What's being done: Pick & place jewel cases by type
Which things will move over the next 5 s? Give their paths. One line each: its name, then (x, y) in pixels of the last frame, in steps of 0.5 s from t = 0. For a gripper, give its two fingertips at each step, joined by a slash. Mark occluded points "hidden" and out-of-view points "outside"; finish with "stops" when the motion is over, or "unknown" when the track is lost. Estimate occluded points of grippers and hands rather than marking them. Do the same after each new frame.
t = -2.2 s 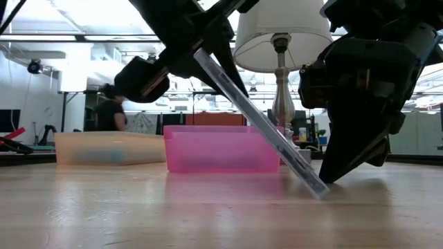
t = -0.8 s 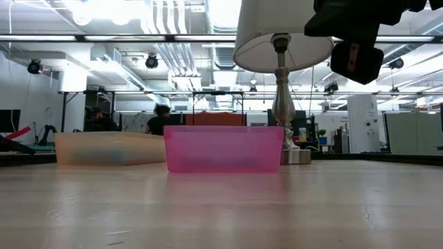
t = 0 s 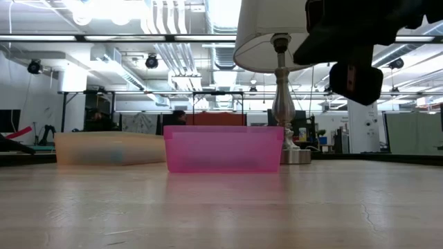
clear plastic jewel case: hidden hidden hidden hidden hidden hidden hidden hidden (201, 69) (211, 108) (217, 120)
robot's left gripper: outside outside outside outside outside outside outside outside (186, 64)/(187, 63) (199, 97)/(199, 97) (208, 110)/(208, 109)
robot's right gripper: (293, 63)/(293, 63) (288, 62)/(288, 62) (285, 62)/(285, 62) (283, 63)/(283, 64) (281, 65)/(281, 65) (279, 65)/(279, 65) (283, 46)/(283, 46) outside outside outside outside

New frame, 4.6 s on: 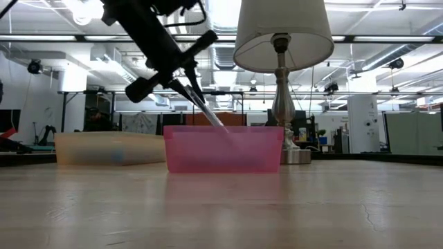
clear plastic jewel case: (213, 116) (218, 121) (218, 123) (217, 125) (227, 129) (233, 131) hidden hidden hidden hidden hidden
robot's left gripper: (202, 101)/(202, 101) (206, 111)/(208, 110) (203, 114)/(210, 109) (202, 116)/(215, 105) (209, 120)/(222, 108) (200, 121)/(215, 111) (191, 128)/(206, 118) (233, 35)/(242, 22) outside outside outside

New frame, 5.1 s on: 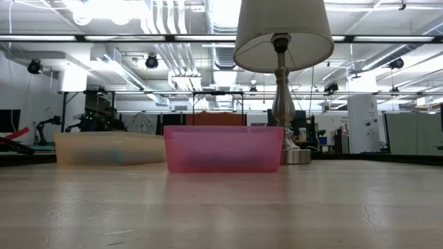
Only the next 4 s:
robot's left gripper: outside outside outside outside outside outside (125, 30)/(125, 30) (119, 55)/(119, 55) (109, 67)/(109, 67)
robot's right gripper: outside outside outside outside outside (327, 27)/(327, 27) (337, 41)/(337, 41) stops

